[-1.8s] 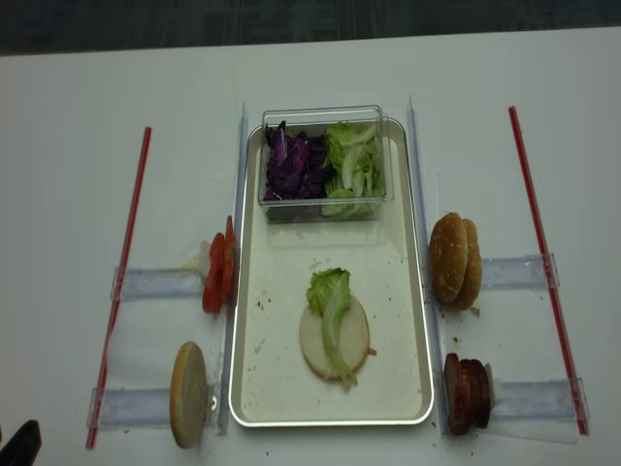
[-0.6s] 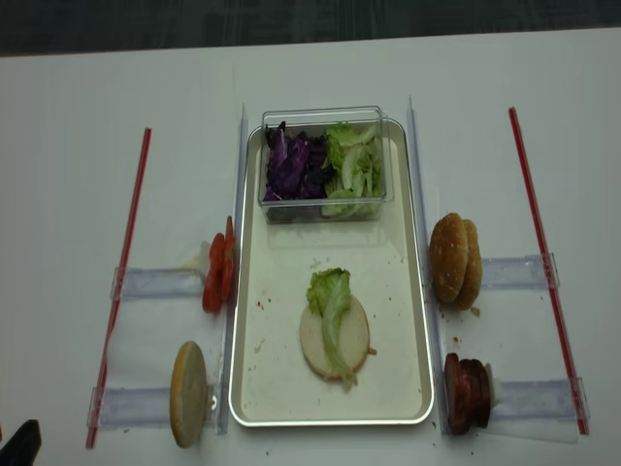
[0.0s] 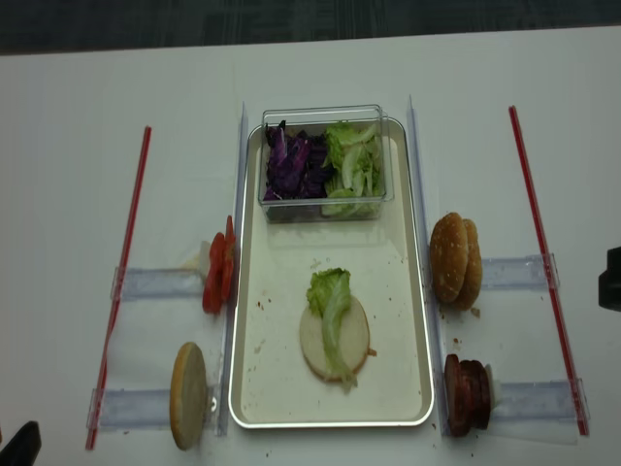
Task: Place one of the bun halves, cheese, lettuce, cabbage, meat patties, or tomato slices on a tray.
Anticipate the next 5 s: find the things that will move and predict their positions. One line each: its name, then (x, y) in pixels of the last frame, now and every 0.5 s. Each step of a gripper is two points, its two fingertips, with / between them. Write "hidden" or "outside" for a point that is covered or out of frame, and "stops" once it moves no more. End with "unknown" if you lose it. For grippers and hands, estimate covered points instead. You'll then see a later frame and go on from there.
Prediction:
right gripper: outside outside (494, 352)/(565, 357) (468, 363)/(536, 366) (436, 367)/(502, 368) (427, 371)/(491, 372) (423, 379)/(486, 379) (417, 385)/(476, 384) (410, 391)/(466, 390) (409, 395)/(463, 393) (430, 393)/(462, 391)

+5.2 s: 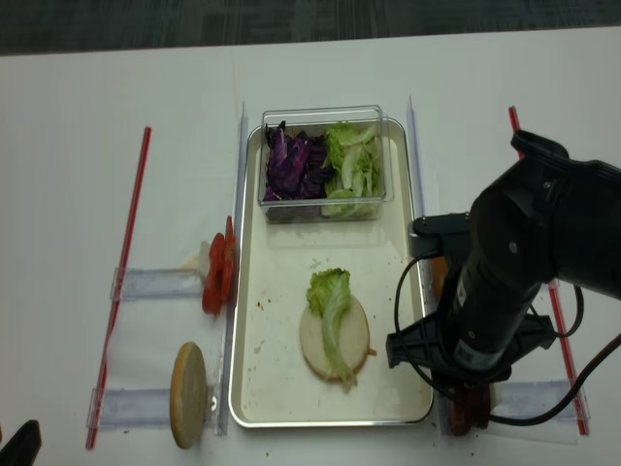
round meat slice: (454, 390) (454, 390) (454, 390) (454, 390) (454, 390) (455, 390) (454, 390) (441, 385) (394, 356) (348, 340) (321, 332)
right gripper: (439, 392)/(462, 390) (449, 391)/(460, 390) (450, 392)/(461, 391) (450, 392)/(461, 391) (450, 391)/(461, 391) (451, 391)/(461, 391) (451, 391)/(461, 391) (439, 384)/(450, 386) (393, 355)/(403, 357) (348, 340)/(357, 342) (322, 332)/(330, 335)

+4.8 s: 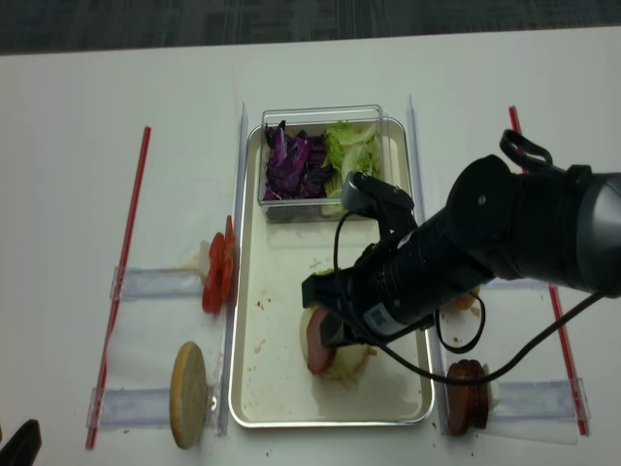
round meat slice: (321, 342) (321, 318) (317, 325) (320, 322) (325, 322) (331, 324) stops
right gripper: (322, 342)/(331, 345) (322, 318)/(330, 322) (318, 324)/(325, 328) (321, 321)/(329, 325) (323, 318)/(335, 323) (321, 319)/(352, 329) (338, 313)/(371, 318) (355, 258)/(392, 258) (364, 199)/(405, 195) (398, 157)/(440, 153) (450, 119)/(494, 116)

